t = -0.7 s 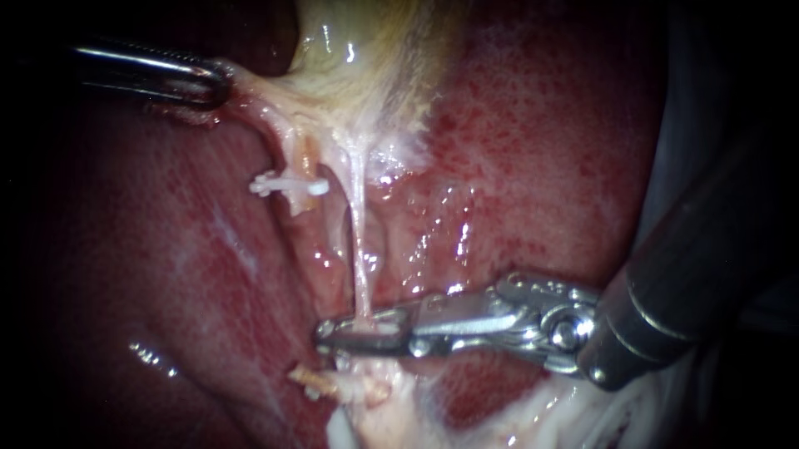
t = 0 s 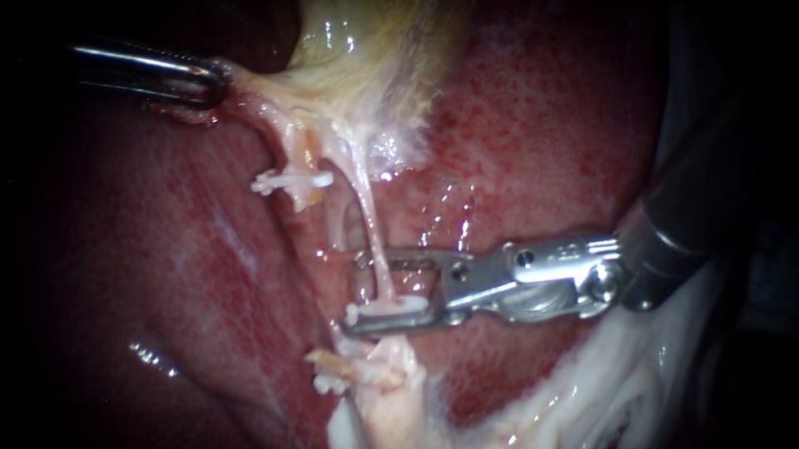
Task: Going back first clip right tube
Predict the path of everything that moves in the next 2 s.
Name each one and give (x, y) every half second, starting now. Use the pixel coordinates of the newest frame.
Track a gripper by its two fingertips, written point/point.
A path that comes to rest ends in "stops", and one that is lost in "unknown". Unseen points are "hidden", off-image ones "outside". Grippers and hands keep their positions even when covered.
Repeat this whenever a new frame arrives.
left gripper: (227, 76)/(222, 97) (226, 75)/(221, 96) (225, 74)/(220, 95) (236, 82)/(230, 104) (245, 89)/(238, 111)
right gripper: (355, 259)/(342, 329) (398, 258)/(393, 337) (397, 273)/(398, 354) (448, 239)/(450, 322) (489, 212)/(491, 296)

